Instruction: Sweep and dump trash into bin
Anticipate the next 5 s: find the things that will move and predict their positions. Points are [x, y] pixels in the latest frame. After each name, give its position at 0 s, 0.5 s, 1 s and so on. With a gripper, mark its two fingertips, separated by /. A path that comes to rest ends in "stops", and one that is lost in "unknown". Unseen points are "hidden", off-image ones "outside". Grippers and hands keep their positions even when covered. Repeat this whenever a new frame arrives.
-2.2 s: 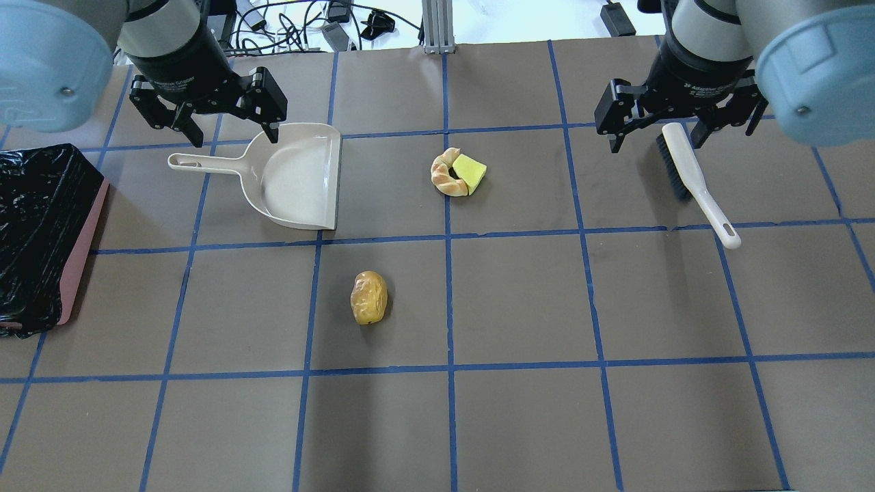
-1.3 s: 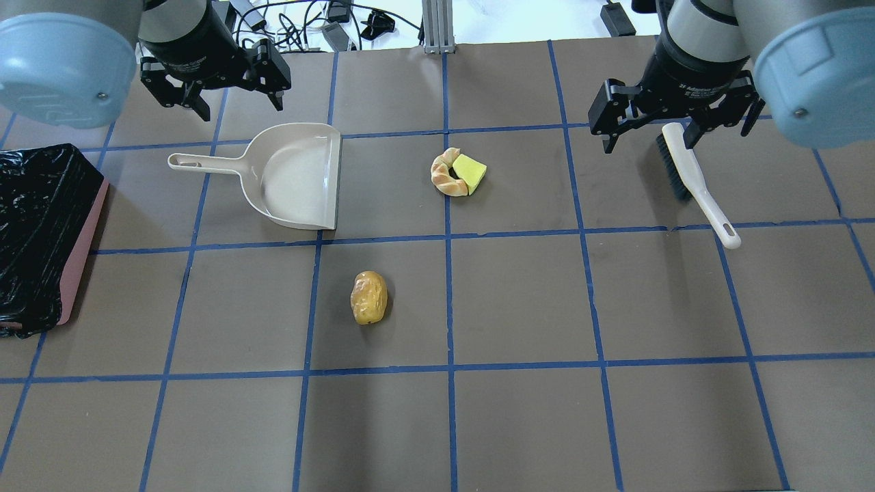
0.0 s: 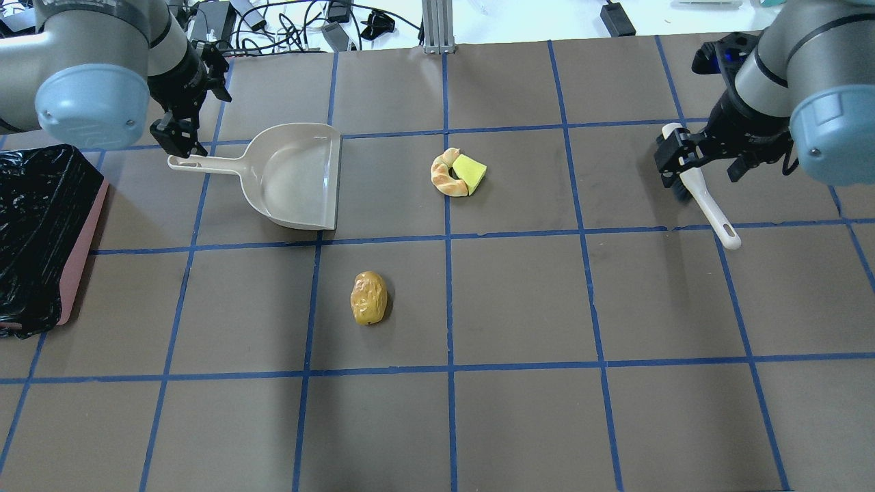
beige dustpan: [280, 174] [280, 174] [280, 174] [280, 174] [280, 174] [280, 174] [280, 174] [280, 174] [280, 175] [283, 169] [298, 150]
white hand brush with black bristles: [693, 179] [693, 179] [693, 179] [693, 179] [693, 179] [693, 179] [693, 179] [693, 180] [692, 180] [699, 170] [675, 152]
robot's left gripper: [200, 150]/[224, 100] [200, 156]/[209, 110] [177, 147]/[187, 108] [183, 150]/[191, 115] [193, 167]/[205, 131] [175, 187]/[187, 150] [180, 180]/[189, 144] [190, 179]/[197, 143] [203, 177]/[210, 148] [209, 171]/[212, 157] [221, 150]/[223, 136]
robot's right gripper: [663, 179]/[725, 175] [705, 194]/[764, 185] [709, 212]/[761, 203] [698, 215]/[750, 205] [690, 216]/[739, 207] [692, 219]/[737, 211] [692, 226]/[729, 220] [701, 223]/[722, 219] [705, 222]/[720, 220] [710, 216]/[725, 213] [704, 189]/[720, 185]

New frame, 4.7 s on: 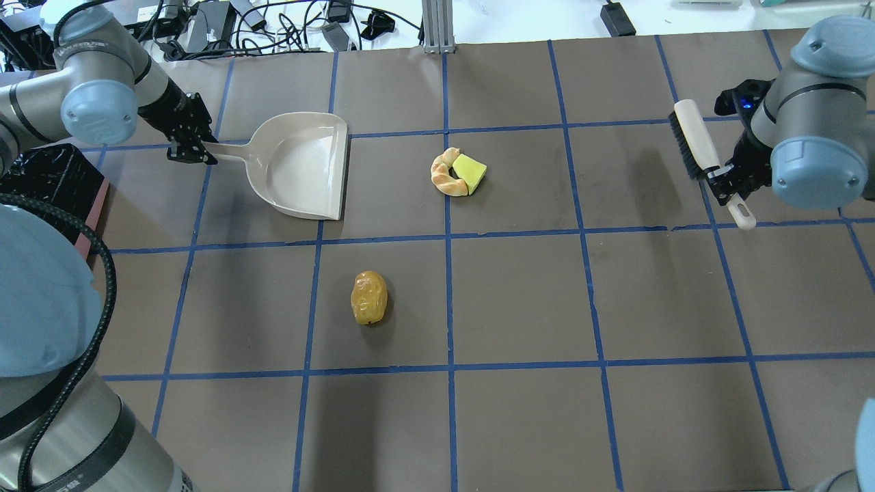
beige dustpan: [287, 163] [308, 139] [329, 142] [349, 148] [370, 153] [391, 156] [403, 161] [412, 165] [421, 169] [411, 165] [388, 160]
white hand brush with black bristles: [708, 159] [647, 146] [600, 154] [555, 165] [511, 176] [474, 188] [449, 186] [444, 181] [448, 178] [464, 185] [481, 208]
croissant: [446, 174] [446, 174] [446, 174] [446, 174] [446, 174] [439, 172] [417, 173] [411, 176] [419, 180] [404, 178] [377, 176]
yellow and green sponge: [469, 172] [469, 172] [469, 172] [469, 172] [469, 172] hidden [420, 169] hidden hidden hidden [399, 170]
robot's left gripper: [212, 165]/[215, 151] [230, 141]/[232, 127] [264, 141]/[265, 127] [288, 144]/[290, 130] [308, 149]/[309, 135] [321, 153]/[322, 139] [330, 162]/[332, 148] [347, 169]/[349, 155] [358, 170]/[361, 156] [345, 165]/[349, 151] [316, 156]/[320, 142]
robot's right gripper: [719, 202]/[735, 200] [660, 186]/[676, 183] [571, 209]/[587, 209] [516, 224]/[532, 225] [484, 218]/[499, 220] [462, 232]/[476, 233] [437, 230]/[451, 232] [421, 220]/[436, 223] [427, 222]/[443, 226] [450, 230]/[468, 233] [466, 259]/[484, 262]

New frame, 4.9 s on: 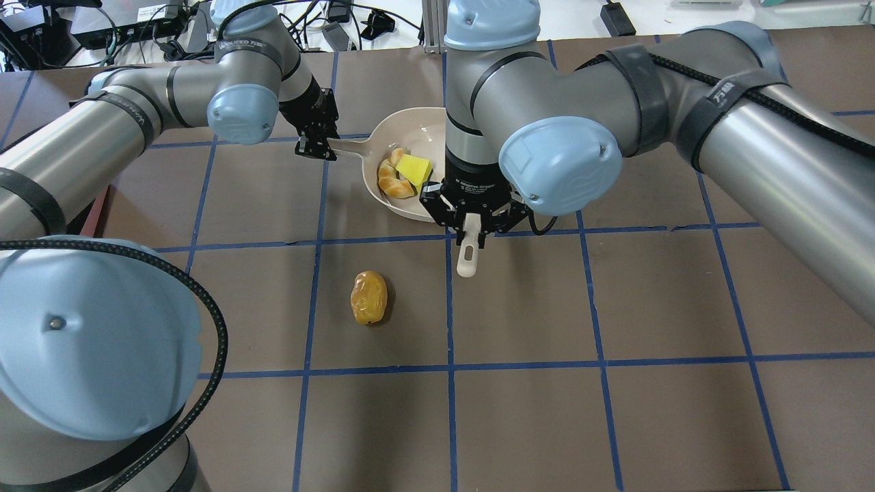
beige dustpan: [403, 161] [347, 158] [300, 175] [278, 209] [267, 233] [271, 248] [277, 266] [307, 267] [325, 268] [338, 270] [354, 265]
white hand brush with black bristles: [477, 191] [492, 253] [486, 302] [444, 323] [415, 337] [405, 338] [395, 336] [371, 328] [354, 317] [351, 305] [385, 288]
croissant: [392, 176] [333, 174] [282, 190] [263, 224] [253, 248] [260, 263] [266, 281] [289, 283] hidden hidden hidden
yellow and green sponge: [414, 171] [357, 168] [308, 184] [288, 218] [278, 243] [282, 259] [288, 277] hidden hidden hidden hidden
robot's left gripper: [328, 158]/[332, 144] [272, 153]/[278, 139] [213, 164]/[220, 149] [176, 206]/[183, 190] [182, 234]/[186, 218] [188, 255]/[191, 238] [196, 276]/[199, 258] [221, 274]/[224, 257] [241, 270]/[244, 253] [260, 271]/[265, 255] [284, 258]/[289, 241]
robot's right gripper: [463, 248]/[481, 251] [476, 302]/[495, 304] [468, 348]/[488, 351] [424, 382]/[443, 385] [395, 382]/[412, 385] [382, 379]/[398, 382] [371, 379]/[388, 382] [350, 374]/[367, 378] [325, 360]/[341, 363] [332, 350]/[349, 354] [386, 332]/[405, 334]

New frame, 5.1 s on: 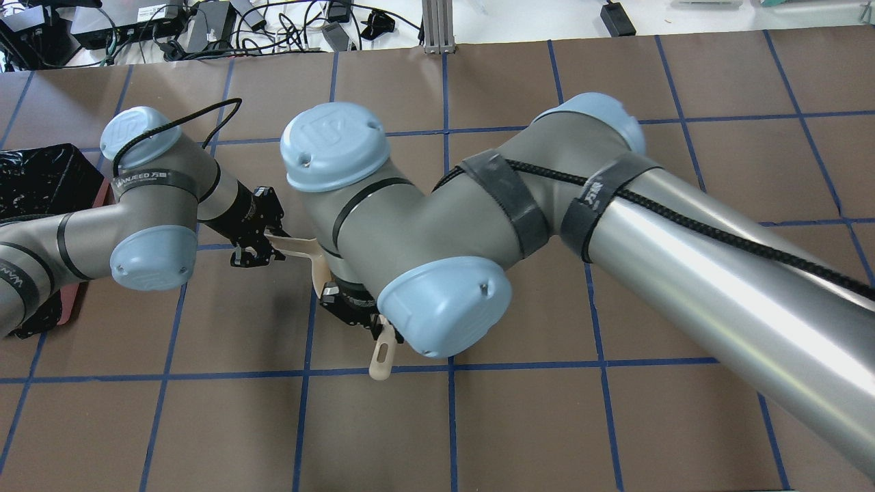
beige dustpan: [360, 262] [360, 248] [319, 206] [253, 143] [173, 106] [95, 92] [43, 105] [23, 128] [3, 151] [1, 157] [1, 161]
white hand brush with black bristles: [396, 283] [455, 242] [504, 209] [602, 172] [658, 159] [689, 157] [696, 161] [697, 165] stops
croissant: hidden [344, 260] [304, 221] [242, 163] [165, 131] [88, 120] [45, 122] hidden hidden hidden hidden
yellow and green sponge: hidden [365, 247] [322, 207] [257, 147] [177, 113] [100, 100] [57, 101] hidden hidden hidden hidden
yellow-brown potato: hidden [387, 262] [345, 224] [281, 161] [203, 128] [124, 116] [81, 119] hidden hidden hidden hidden
robot's left gripper: [289, 254]/[293, 237] [285, 250]/[290, 233] [243, 211]/[249, 195] [178, 160]/[183, 144] [106, 132]/[109, 116] [10, 118]/[11, 101] outside outside outside outside outside
robot's right gripper: [405, 320]/[424, 322] [448, 293]/[468, 294] [500, 260]/[520, 260] [598, 211]/[616, 211] [666, 196]/[683, 197] [701, 191]/[717, 190] [702, 201]/[718, 199] [701, 205]/[717, 203] [712, 207]/[727, 205] stops

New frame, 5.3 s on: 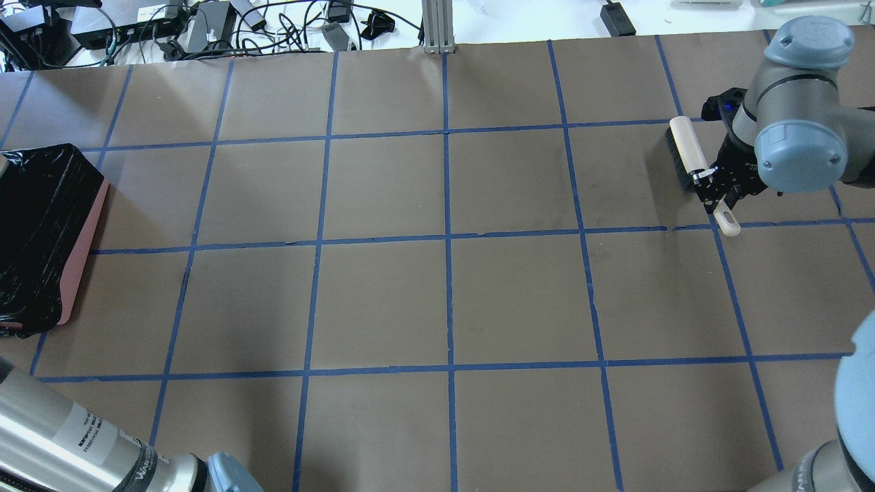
beige dustpan: [1, 164] hidden hidden [4, 133] [12, 109] [54, 75] [95, 59] [175, 86] [205, 110] [220, 122] [254, 139]
robot's left gripper: outside outside outside outside outside outside [29, 54]/[32, 37] [85, 85]/[90, 70] [127, 113]/[133, 100] [173, 133]/[177, 121] [186, 137]/[189, 124]
robot's right gripper: [709, 209]/[724, 207] [708, 207]/[725, 206] [699, 205]/[738, 201] [699, 185]/[753, 180] [694, 167]/[753, 163] [670, 156]/[737, 153] [661, 144]/[731, 140] [656, 140]/[728, 136] [626, 147]/[699, 146] [569, 157]/[639, 158] [574, 153]/[643, 155]

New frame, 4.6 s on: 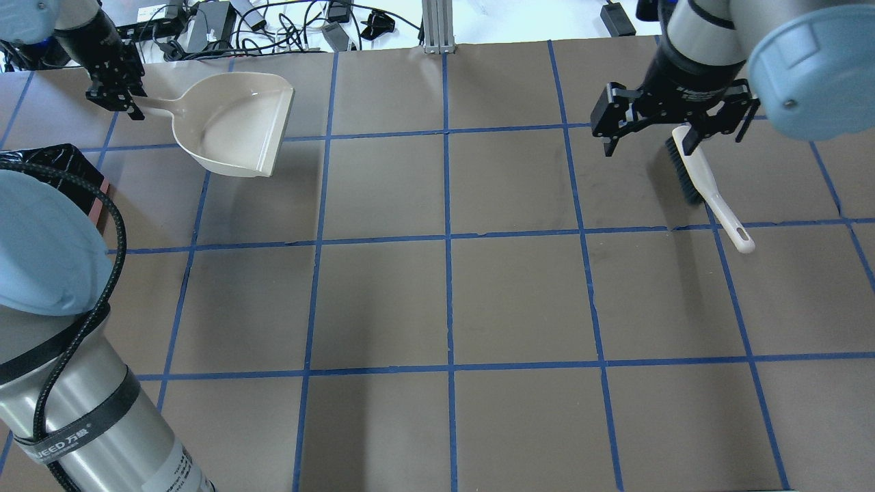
beige dustpan: [221, 123] [261, 143] [270, 159] [273, 172] [273, 179] stops
robot's left gripper: [179, 135]/[183, 122] [188, 142]/[191, 128] [198, 170]/[201, 156] [200, 177]/[203, 164] [199, 180]/[202, 166] [194, 186]/[200, 163] [190, 180]/[200, 143] [156, 130]/[167, 86] [147, 98]/[167, 51] [146, 69]/[191, 30] [164, 65]/[226, 45]
robot's right gripper: [566, 156]/[635, 159] [580, 151]/[649, 153] [600, 147]/[670, 150] [600, 147]/[670, 151] [600, 148]/[671, 151] [601, 149]/[671, 152] [599, 149]/[669, 153] [599, 150]/[670, 153] [604, 147]/[676, 150] stops

